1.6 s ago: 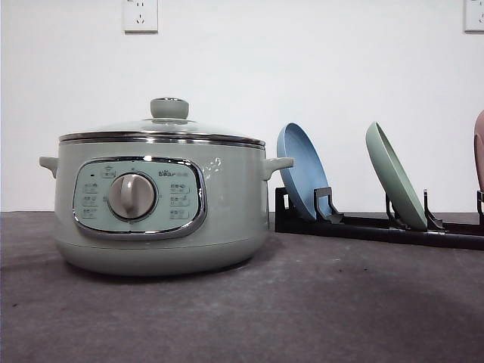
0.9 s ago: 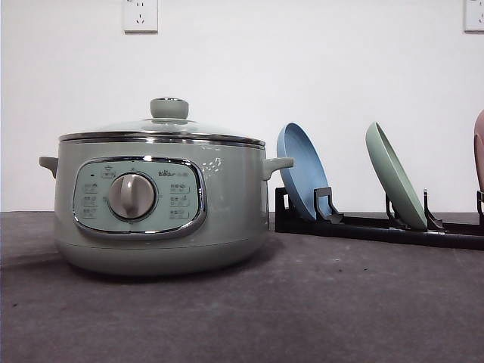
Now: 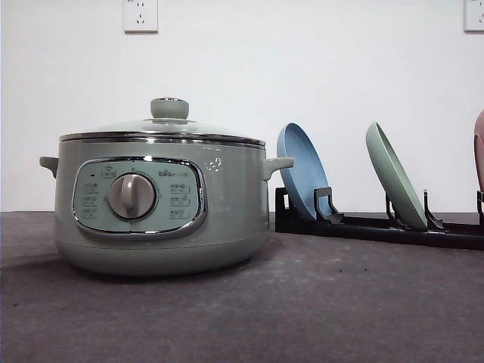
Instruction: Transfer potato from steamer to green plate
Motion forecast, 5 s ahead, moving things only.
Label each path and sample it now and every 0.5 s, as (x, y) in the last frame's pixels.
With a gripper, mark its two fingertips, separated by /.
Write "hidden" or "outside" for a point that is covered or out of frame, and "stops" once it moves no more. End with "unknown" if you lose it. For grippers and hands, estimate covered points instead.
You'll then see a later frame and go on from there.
green plate: (396, 176) (396, 176) (396, 176) (396, 176) (396, 176) (396, 176) (396, 176) (396, 176) (394, 112) (408, 54) (427, 32)
right gripper: outside outside outside (369, 4)/(419, 17) (338, 59)/(392, 85) (350, 108)/(405, 129) (358, 125)/(388, 137) (365, 132)/(377, 129) (365, 66)/(378, 61) outside outside

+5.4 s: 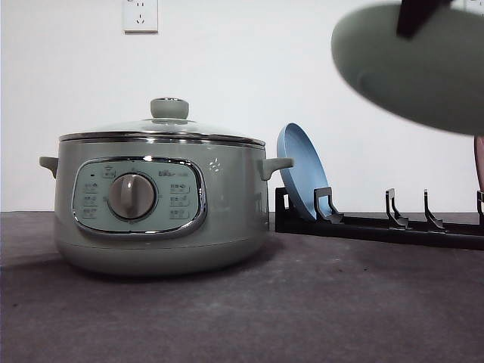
green plate: (418, 68) (408, 197) (405, 263) (403, 290) stops
left gripper: outside outside outside outside outside outside outside outside (138, 80)/(198, 62) (140, 87)/(197, 72) (146, 101)/(196, 91)
right gripper: (403, 36)/(412, 19) (414, 207)/(423, 189) (395, 293)/(407, 273) (386, 329)/(401, 309) (327, 274)/(291, 168) (328, 70)/(262, 13) (481, 45)/(430, 2) outside outside outside outside

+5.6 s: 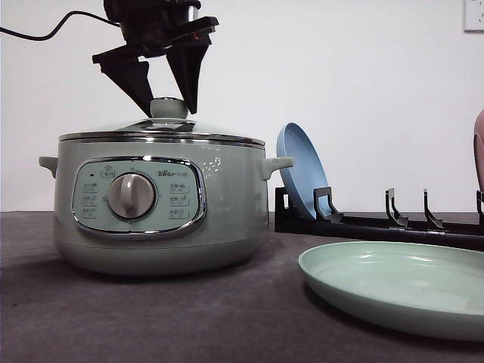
glass steamer lid: (163, 129) (163, 129) (171, 90) (156, 73) (94, 81) (47, 85) (35, 85) stops
left gripper: (152, 117)/(194, 113) (155, 116)/(191, 114) (160, 69)/(195, 66) (144, 52)/(180, 49) (84, 60)/(119, 60) (33, 66)/(70, 66) (21, 67)/(59, 67) stops
right gripper: outside outside outside outside outside (355, 0)/(384, 42) (269, 54)/(305, 82) (172, 132)/(213, 140) (155, 170)/(193, 168) (154, 185)/(185, 180) (154, 171)/(184, 165)

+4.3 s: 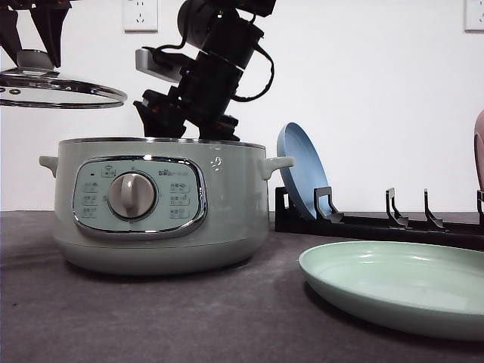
glass steamer lid: (34, 85) (34, 85) (34, 85) (34, 85) (34, 85) (34, 85) (34, 85) (36, 85) (43, 85) (49, 85) (76, 84)
orange-brown potato: hidden hidden (175, 138) (236, 31) hidden hidden (425, 254) (417, 270) stops
left gripper: (20, 67)/(58, 67) (20, 67)/(58, 67) (20, 67)/(58, 67) (20, 67)/(58, 67) (20, 67)/(58, 67) (20, 67)/(58, 67) (20, 67)/(58, 67) (23, 67)/(61, 67) (30, 67)/(67, 67) (36, 66)/(73, 66) (66, 63)/(102, 63)
right gripper: (155, 174)/(189, 171) (153, 187)/(181, 181) (156, 148)/(188, 141) outside outside outside (394, 256)/(424, 243) (383, 271)/(416, 257) outside outside outside

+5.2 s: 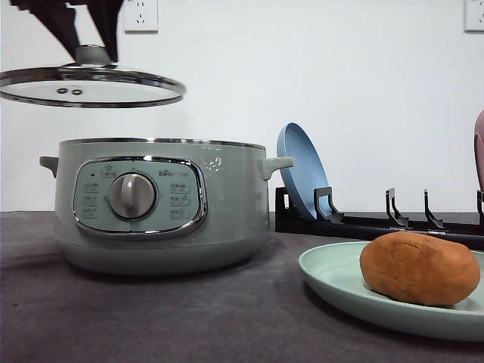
glass steamer lid: (89, 83) (130, 82) (149, 92) (148, 115) (152, 122) (161, 125) (167, 127) stops
left gripper: (79, 62)/(116, 62) (120, 60)/(158, 60) (139, 69)/(179, 69) (141, 94)/(180, 94) (144, 104)/(183, 103) (153, 111)/(191, 110) (158, 115)/(195, 113) (158, 115)/(195, 114) (160, 115)/(196, 114) (160, 114)/(198, 113) (155, 105)/(201, 100)

